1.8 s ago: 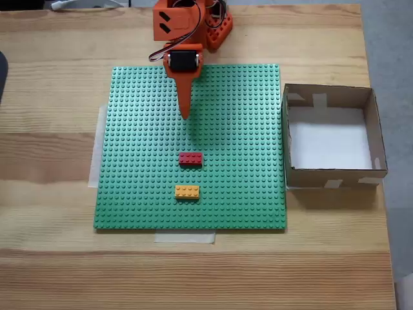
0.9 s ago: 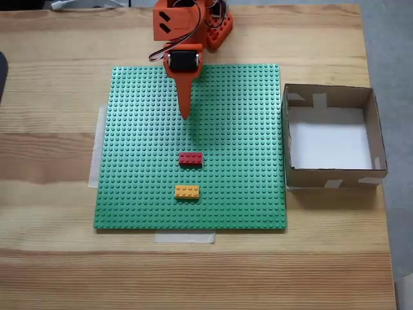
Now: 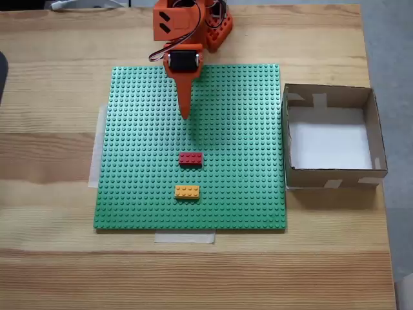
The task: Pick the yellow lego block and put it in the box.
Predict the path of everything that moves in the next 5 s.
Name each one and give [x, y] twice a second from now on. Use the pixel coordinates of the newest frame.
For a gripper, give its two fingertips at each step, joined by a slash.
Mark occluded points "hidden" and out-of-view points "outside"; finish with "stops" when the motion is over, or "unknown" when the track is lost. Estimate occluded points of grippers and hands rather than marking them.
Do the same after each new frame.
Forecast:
orange robot gripper: [185, 118]/[185, 116] [185, 118]/[185, 116] [185, 118]/[185, 116] [185, 118]/[186, 116] [186, 118]/[186, 116] [187, 114]/[187, 111] [189, 112]/[188, 102] [185, 130]/[185, 115] [182, 150]/[182, 131] [182, 173]/[182, 151] [186, 193]/[185, 170]

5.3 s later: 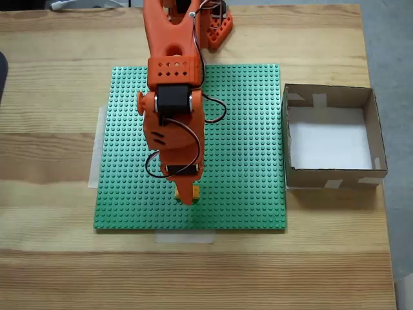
yellow lego block: [187, 192] [187, 192] [187, 192] [187, 192] [187, 191] [187, 174] [187, 157] [195, 142] [233, 136] [271, 130] [308, 122]
orange robot gripper: [188, 204]/[187, 180] [187, 206]/[186, 182] [186, 209]/[185, 185] [186, 207]/[185, 185] [185, 199]/[185, 185] [186, 181]/[186, 168] [187, 164]/[186, 151] [195, 148]/[194, 136] [234, 141]/[231, 130] [273, 134]/[268, 124] [313, 125]/[304, 116]

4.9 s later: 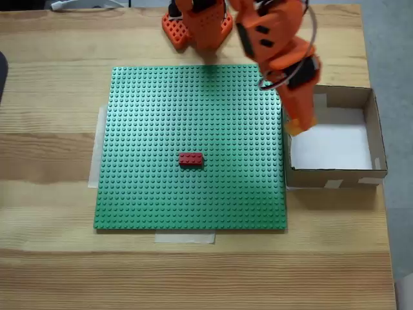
yellow lego block: [301, 125] [337, 110] [338, 119] [330, 137] [334, 146] [336, 152] stops
orange robot gripper: [305, 129]/[297, 119] [345, 113]/[332, 104] [346, 123]/[334, 114] [338, 141]/[327, 131] [342, 150]/[330, 140] [343, 153]/[328, 138] [342, 150]/[328, 135] [335, 135]/[326, 128] [283, 143]/[278, 136] [211, 141]/[210, 137] [188, 131]/[188, 128]

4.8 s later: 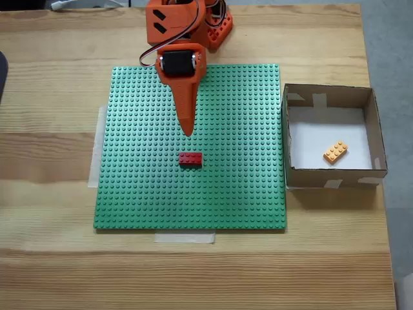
orange robot gripper: [188, 135]/[188, 132] [188, 124]/[188, 121] [189, 118]/[189, 116] stops

